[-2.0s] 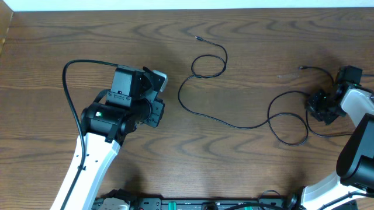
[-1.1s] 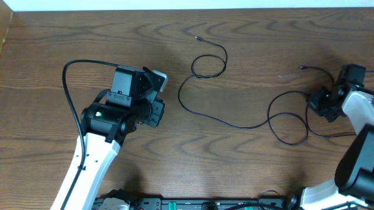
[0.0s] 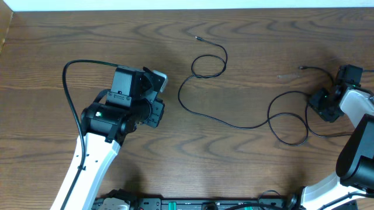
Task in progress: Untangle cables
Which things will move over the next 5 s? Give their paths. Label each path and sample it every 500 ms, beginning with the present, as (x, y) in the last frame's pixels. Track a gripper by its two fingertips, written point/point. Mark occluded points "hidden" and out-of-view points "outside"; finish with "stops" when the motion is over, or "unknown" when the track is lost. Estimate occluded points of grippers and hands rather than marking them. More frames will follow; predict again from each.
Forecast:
thin black cable: (325, 127) (321, 125) (316, 122) (313, 121) (314, 121) (321, 117) hidden hidden hidden (359, 161) (359, 161)
robot's right gripper: (312, 104)/(320, 112) (308, 102)/(314, 108) (294, 95)/(305, 104) (291, 91)/(302, 100) (294, 95)/(294, 95) (296, 97)/(296, 97) outside outside outside outside (370, 75)/outside

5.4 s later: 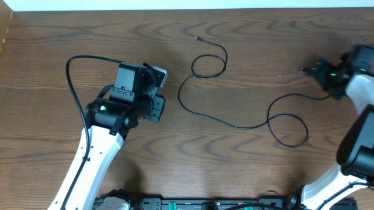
robot's left gripper: (154, 98)/(162, 102) (154, 100)/(164, 104) (158, 102)/(167, 106) (162, 103)/(170, 107) stops
robot's right gripper: (304, 70)/(323, 86) (253, 80)/(276, 83) (214, 79)/(233, 70) (196, 79)/(210, 70) (203, 80)/(216, 74) (218, 73)/(232, 71) (214, 68)/(228, 68) (200, 71)/(214, 70) (195, 74)/(211, 72) (194, 75)/(207, 73) (188, 87)/(196, 84)

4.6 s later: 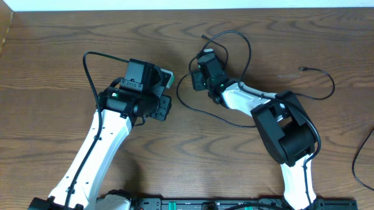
looped black cable: (253, 99) (250, 101) (250, 103) (251, 105) (251, 103) (248, 100) (244, 97) (240, 95) (234, 95) stops
robot's left gripper: (162, 103)/(171, 107) (162, 103)/(171, 107) (162, 103)/(171, 107) (162, 103)/(171, 107) (162, 103)/(171, 107) (166, 95)/(175, 99) (170, 68)/(183, 73) (170, 58)/(186, 64) (173, 62)/(182, 66) (171, 90)/(184, 95) (185, 75)/(195, 80)
robot's right gripper: (192, 77)/(205, 74) (187, 89)/(197, 85) (194, 91)/(194, 91) (196, 96)/(196, 96) (196, 80)/(196, 80) (200, 77)/(200, 77) (205, 79)/(205, 79) (199, 99)/(199, 99) (209, 97)/(211, 95) (233, 79)/(252, 71) (235, 82)/(254, 74)

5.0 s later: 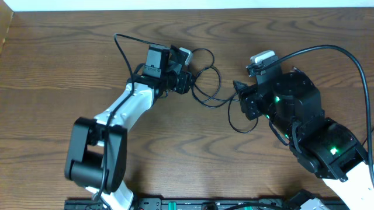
robot's left gripper: (185, 75)/(195, 80) (190, 80)/(200, 84) (194, 83)/(201, 86) (194, 92)/(195, 93) (191, 69)/(192, 70) (187, 72)/(188, 73) (187, 74)/(188, 75) stops
robot's right gripper: (235, 82)/(254, 74) (234, 83)/(253, 75) (232, 83)/(251, 75) (229, 82)/(248, 74) (223, 83)/(240, 76) (228, 80)/(244, 74) (232, 70)/(250, 65) (218, 73)/(234, 68) (208, 73)/(222, 67) (200, 76)/(213, 69) (225, 78)/(242, 74)

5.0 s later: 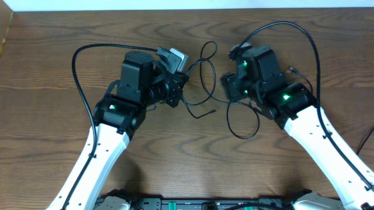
looped black cable: (231, 94) (231, 93) (229, 92) (228, 92) (230, 92) (236, 91) (241, 89) stops
robot's left gripper: (187, 77)/(188, 77) (184, 76)/(185, 76) (178, 73)/(179, 74) (178, 74)/(179, 75) (184, 78)/(185, 79) (181, 79)/(187, 82) (181, 78)/(187, 82) (192, 73)/(200, 82) (197, 76)/(205, 86) (195, 67)/(202, 76) (197, 67)/(201, 73)
robot's right gripper: (224, 79)/(240, 75) (219, 84)/(236, 78) (225, 80)/(243, 74) (204, 83)/(221, 75) (202, 83)/(206, 81) (216, 80)/(216, 80) (226, 71)/(226, 71) stops

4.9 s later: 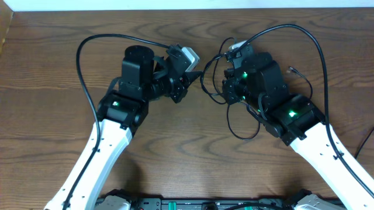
robot's left gripper: (196, 67)/(201, 72) (198, 69)/(204, 77) (190, 73)/(197, 81) (197, 70)/(203, 78) (204, 68)/(210, 76) (207, 71)/(208, 72) (203, 78)/(203, 79) (166, 76)/(167, 77) (179, 67)/(192, 82) (193, 61)/(204, 75) (196, 66)/(206, 80)
robot's right gripper: (226, 72)/(226, 72) (226, 73)/(226, 73) (233, 68)/(233, 68) (230, 68)/(230, 68) (230, 68)/(230, 68) (231, 69)/(231, 69) stops

